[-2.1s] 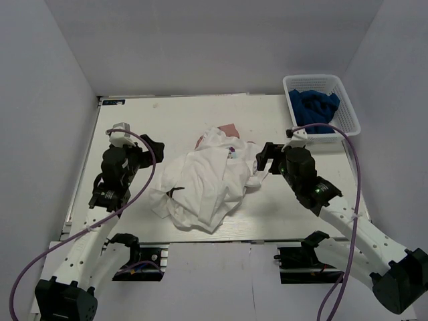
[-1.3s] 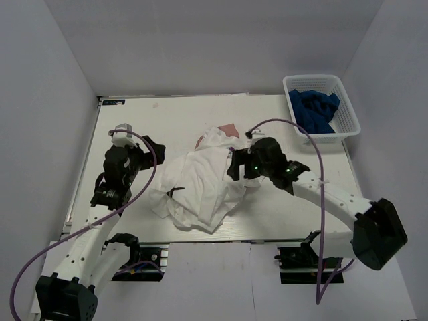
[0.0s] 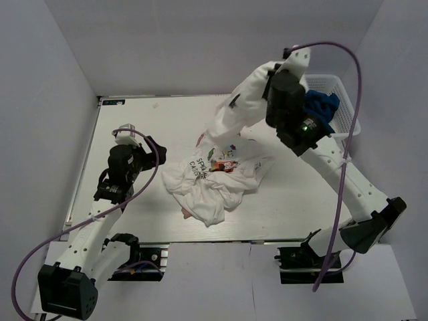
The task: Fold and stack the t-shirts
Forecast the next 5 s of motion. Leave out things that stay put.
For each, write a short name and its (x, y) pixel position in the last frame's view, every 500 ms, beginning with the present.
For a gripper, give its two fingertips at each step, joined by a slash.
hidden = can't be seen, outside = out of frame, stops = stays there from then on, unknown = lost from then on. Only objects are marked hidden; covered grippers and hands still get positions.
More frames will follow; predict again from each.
white t-shirt with dark collar: (252, 100) (350, 43) (311, 109) (315, 111) (315, 111) (315, 111) (315, 111) hidden (315, 111) stops
white t-shirt with colourful print: (216, 173) (216, 173) (216, 173) (216, 173) (215, 173) (208, 172) (229, 143) (263, 116) (255, 140) (254, 141) (252, 139)
robot's left gripper: (145, 153)/(165, 148) (149, 160)/(168, 154) (150, 159)/(169, 154) (152, 160)/(171, 154) (147, 155)/(167, 150) (147, 156)/(166, 150) (146, 158)/(165, 152) (147, 161)/(166, 154) stops
robot's right gripper: (276, 77)/(278, 77) (344, 28)/(346, 29) (313, 100)/(333, 105) (241, 133)/(262, 129) (217, 181)/(228, 174) (225, 143)/(225, 143) (272, 41)/(272, 41) (267, 46)/(267, 46) (263, 132)/(266, 132) (263, 138)/(281, 143) (265, 137)/(265, 137)

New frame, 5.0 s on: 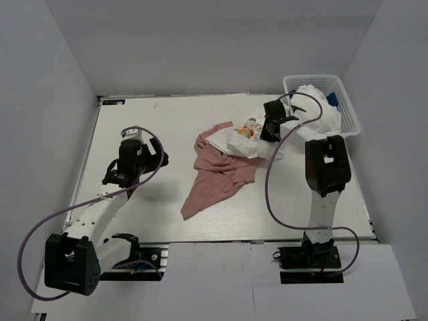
white t-shirt with colourful print: (251, 139) (266, 117) (332, 67) (363, 62) (348, 85) (327, 108) stops
pink t-shirt with pixel print: (223, 167) (222, 168) (222, 168) (222, 168) (222, 168) (222, 168) (222, 168) (222, 168) (220, 168) (213, 157) (209, 136)
robot's left gripper: (147, 162)/(167, 155) (146, 162)/(166, 155) (145, 165)/(165, 158) (146, 164)/(166, 157) (149, 166)/(168, 158) (155, 167)/(173, 160) (177, 184)/(193, 179) (189, 192)/(203, 191) (191, 189)/(191, 189) (150, 133)/(150, 133) (98, 115)/(98, 115)
robot's right gripper: (265, 139)/(265, 139) (286, 63)/(286, 63) (380, 2)/(380, 2) outside (332, 82)/(332, 82) (308, 106)/(324, 115) (253, 102)/(274, 103) (216, 150)/(228, 148) (230, 148)/(230, 148) (276, 118)/(276, 118) (323, 98)/(323, 98)

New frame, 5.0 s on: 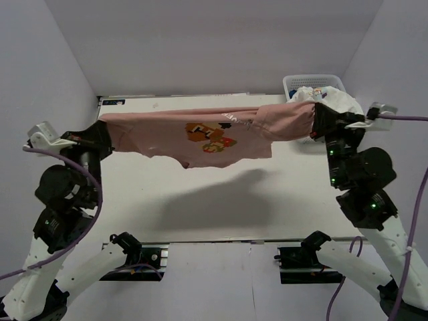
pink t-shirt with pixel print: (209, 134) (211, 159) (210, 177) (209, 178) (206, 176) (199, 171) (197, 157) (199, 155) stops
robot's left gripper: (102, 118)/(102, 118) (120, 101)/(120, 101) (135, 139)/(152, 131) (159, 159)/(178, 153) (159, 162)/(177, 155) (153, 150)/(171, 144) (155, 117)/(172, 114) (163, 111)/(180, 108) (173, 166)/(191, 161) (168, 219)/(188, 213) (179, 217)/(185, 215)
robot's right gripper: (319, 102)/(319, 102) (292, 95)/(292, 95) (259, 149)/(277, 151) (232, 153)/(251, 150) (226, 153)/(237, 152) (241, 150)/(241, 150) (284, 151)/(284, 151) (294, 170)/(306, 177) (282, 170)/(301, 178) (287, 179)/(304, 186) (288, 172)/(296, 176)

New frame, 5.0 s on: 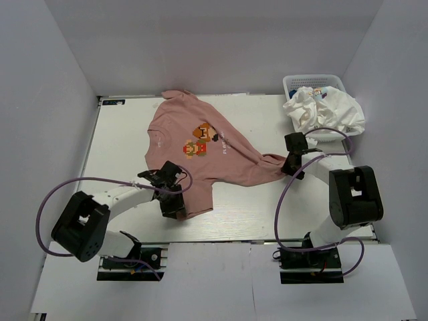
pink t-shirt with pixel print: (199, 154) (199, 154) (199, 153) (200, 152) (207, 136) (207, 124) (208, 167) (221, 178) (202, 169) (199, 165) (199, 164)
robot's left gripper: (177, 217)/(185, 215) (181, 209)/(181, 209) (172, 205)/(172, 205) (172, 197)/(172, 197) (168, 139)/(168, 139) (84, 73)/(84, 73) (23, 56)/(23, 56) (157, 78)/(157, 78) (154, 104)/(173, 102) (139, 124)/(158, 118) (146, 134)/(164, 128)
robot's right gripper: (288, 173)/(296, 176) (282, 169)/(295, 175) (284, 170)/(298, 176) (292, 171)/(292, 171) (294, 137)/(294, 137) (350, 93)/(350, 93) (399, 90)/(399, 90) (286, 114)/(286, 114) (256, 114)/(274, 117) (247, 142)/(265, 143) (245, 143)/(263, 145)

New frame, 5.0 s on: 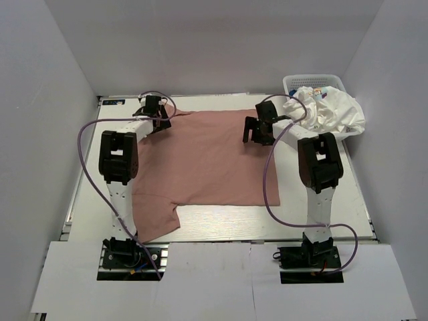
pink t-shirt with pixel print: (199, 164) (203, 146) (207, 142) (207, 142) (207, 142) (207, 142) (207, 141) (208, 136) (209, 128) (208, 124) (208, 123)
robot's left gripper: (147, 133)/(164, 127) (159, 114)/(175, 108) (151, 135)/(169, 126) (148, 211)/(164, 197) (156, 209)/(160, 205) (158, 200)/(158, 200) (164, 186)/(164, 186) (166, 149)/(166, 149) (155, 104)/(155, 104) (146, 112)/(161, 101) (151, 124)/(165, 113)
robot's right gripper: (245, 142)/(263, 144) (256, 121)/(273, 125) (248, 133)/(267, 133) (263, 154)/(281, 162) (270, 164)/(288, 174) (277, 176)/(294, 187) (281, 176)/(281, 176) (277, 151)/(277, 151) (277, 124)/(277, 124) (269, 108)/(281, 115) (242, 120)/(260, 124)

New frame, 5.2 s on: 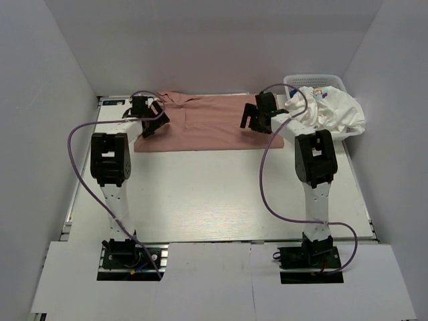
pink t-shirt with pixel print: (208, 123) (208, 148) (209, 174) (209, 175) (209, 175) (209, 175) (209, 175) (210, 177) (212, 180) (213, 184) (213, 185)
robot's left gripper: (154, 131)/(168, 121) (155, 164)/(169, 152) (142, 173)/(158, 159) (143, 133)/(158, 121) (152, 130)/(155, 128) (154, 129)/(154, 129) (152, 129)/(152, 129) (154, 145)/(154, 145) (149, 161)/(149, 161) (153, 193)/(153, 193) (148, 203)/(164, 188)
robot's right gripper: (243, 127)/(260, 131) (256, 157)/(273, 164) (256, 168)/(275, 173) (251, 137)/(270, 142) (264, 136)/(282, 142) (263, 127)/(281, 132) (264, 127)/(279, 131) (273, 132)/(273, 132) (280, 130)/(280, 130) (283, 141)/(283, 141) (282, 147)/(282, 147)

